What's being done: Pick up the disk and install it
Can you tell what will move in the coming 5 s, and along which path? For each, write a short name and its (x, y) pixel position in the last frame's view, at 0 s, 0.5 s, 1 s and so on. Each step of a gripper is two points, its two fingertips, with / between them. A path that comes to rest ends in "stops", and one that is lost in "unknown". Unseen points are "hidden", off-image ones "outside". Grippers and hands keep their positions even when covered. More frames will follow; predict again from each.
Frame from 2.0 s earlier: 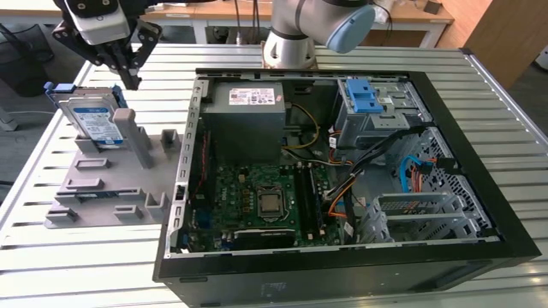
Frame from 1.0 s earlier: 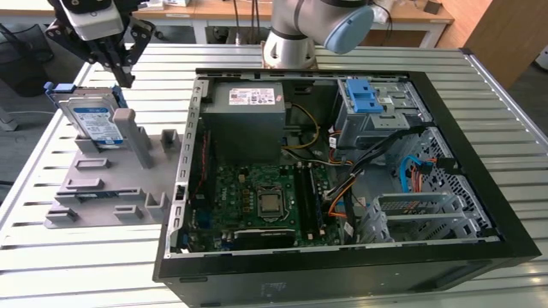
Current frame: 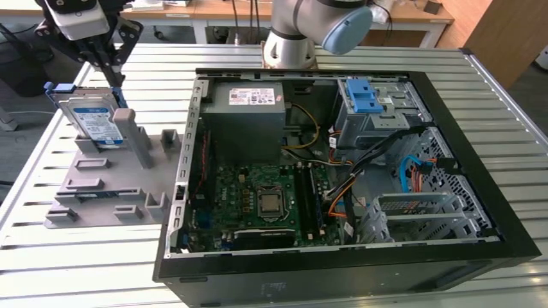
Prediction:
gripper: (120, 84)/(119, 84) (114, 82)/(114, 82) (108, 83)/(107, 83) (103, 83)/(103, 83) (97, 83)/(97, 83) (90, 84)/(90, 84) (88, 84)/(88, 84) (83, 83)/(83, 83) (78, 82)/(78, 82) (73, 82)/(73, 82) (67, 81)/(67, 81)

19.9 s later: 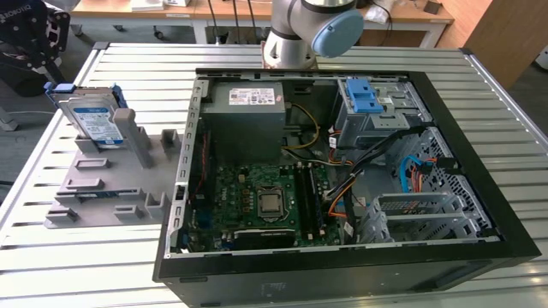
gripper: (58, 81)/(58, 81) (59, 81)/(58, 81) (59, 81)/(59, 81) (59, 81)/(59, 81) (59, 82)/(59, 82) (59, 82)/(59, 82) (59, 82)/(59, 83) (59, 82)/(59, 83) (62, 79)/(56, 86) (65, 74)/(52, 91) (68, 74)/(51, 95)

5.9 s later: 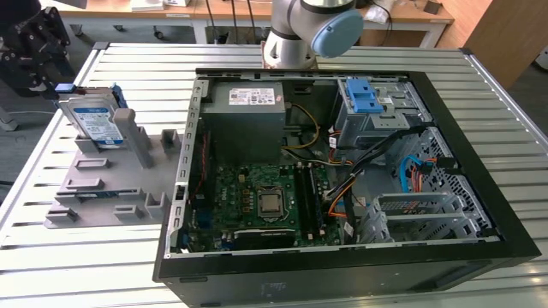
gripper: (69, 77)/(53, 98) (68, 78)/(53, 100) (69, 80)/(54, 101) (71, 81)/(56, 102) (72, 82)/(57, 103) (72, 85)/(59, 103) (73, 87)/(61, 105) (74, 89)/(62, 107) (75, 91)/(63, 108) stops

